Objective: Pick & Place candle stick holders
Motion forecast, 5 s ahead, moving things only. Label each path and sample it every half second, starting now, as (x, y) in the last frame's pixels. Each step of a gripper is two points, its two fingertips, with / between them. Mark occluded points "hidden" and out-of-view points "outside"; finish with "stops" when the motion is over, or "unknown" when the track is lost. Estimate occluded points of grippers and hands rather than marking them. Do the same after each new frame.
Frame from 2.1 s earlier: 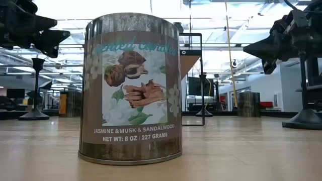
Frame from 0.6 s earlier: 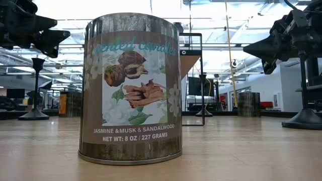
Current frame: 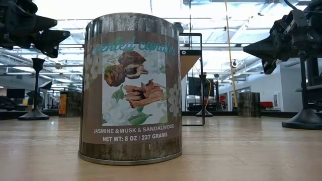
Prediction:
robot's left gripper: (69, 34)/(56, 26) (69, 34)/(56, 25) (69, 34)/(56, 25) (69, 34)/(56, 26) (69, 34)/(56, 26) (69, 34)/(56, 25) (69, 34)/(56, 25) (69, 34)/(56, 25) (77, 42)/(71, 36) (77, 40)/(72, 33) (75, 19)/(71, 4)

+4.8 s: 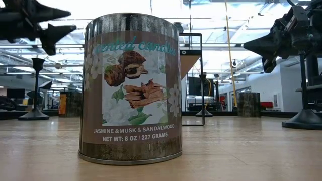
robot's left gripper: (76, 26)/(70, 14) (76, 12)/outside (71, 17)/(75, 7) (43, 37)/(49, 33) (46, 37)/(50, 32) (37, 45)/(48, 43) (39, 50)/(48, 49) (39, 50)/(48, 50) (33, 55)/(42, 56) (29, 59)/(38, 59) (21, 65)/(29, 67)

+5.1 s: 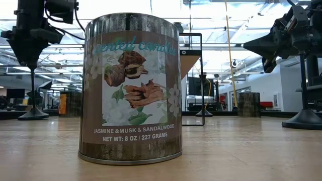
black candlestick holder: (33, 90) (34, 90) (37, 90) (39, 88) (50, 75) (82, 35) (109, 13) hidden hidden hidden hidden
robot's left gripper: (21, 65)/(28, 67) (30, 67)/(38, 68) (37, 67)/(38, 67) (39, 67)/(39, 67) (46, 56)/(46, 56) (73, 15)/(74, 15) (105, 2)/(105, 2) (129, 29)/(130, 29) (134, 34)/(134, 34) stops

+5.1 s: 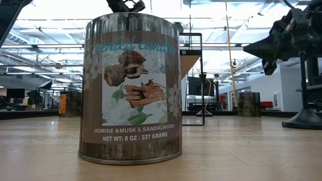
robot's left gripper: (134, 35)/(134, 35) (133, 36)/(133, 36) (133, 36)/(134, 35) (132, 36)/(134, 35) (135, 35)/(139, 33) (129, 29)/(131, 27) (112, 32)/(114, 30) (107, 43)/(109, 40) (99, 31)/(100, 28) (93, 42)/(94, 38) (89, 47)/(90, 43)
robot's right gripper: (241, 59)/(241, 59) (241, 59)/(241, 59) (241, 59)/(241, 59) (241, 59)/(241, 59) (241, 59)/(241, 59) (241, 53)/(241, 53) (242, 36)/(242, 36) (228, 31)/(228, 31) (210, 36)/(210, 36) (206, 56)/(206, 56) (202, 65)/(202, 65)

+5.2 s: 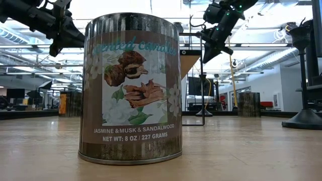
black candlestick holder: (204, 96) (204, 96) (204, 96) (204, 96) (204, 96) (203, 93) (203, 91) (193, 68) (183, 46) (174, 30) hidden
robot's left gripper: (89, 46)/(90, 43) (89, 46)/(91, 42) (89, 45)/(88, 41) (91, 40)/(90, 36) (91, 40)/(90, 36) (91, 40)/(90, 36) (91, 40)/(90, 36) (93, 36)/(92, 33) stops
robot's right gripper: (203, 65)/(203, 65) (202, 66)/(207, 68) (201, 71)/(206, 73) (201, 77)/(206, 80) (200, 82)/(205, 84) (201, 82)/(202, 83) (205, 74)/(205, 74) (208, 44)/(208, 44) (196, 11)/(196, 12) (185, 15)/(185, 15) (181, 30)/(181, 30)

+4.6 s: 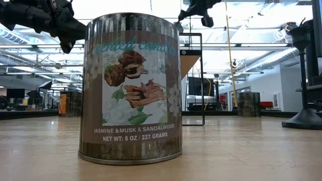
robot's right gripper: (184, 18)/(184, 18) (180, 31)/(180, 31) (183, 34)/(183, 34) (183, 34)/(183, 34) (181, 36)/(181, 36) (178, 37)/(178, 37) (178, 37)/(178, 37) (181, 33)/(181, 33) stops

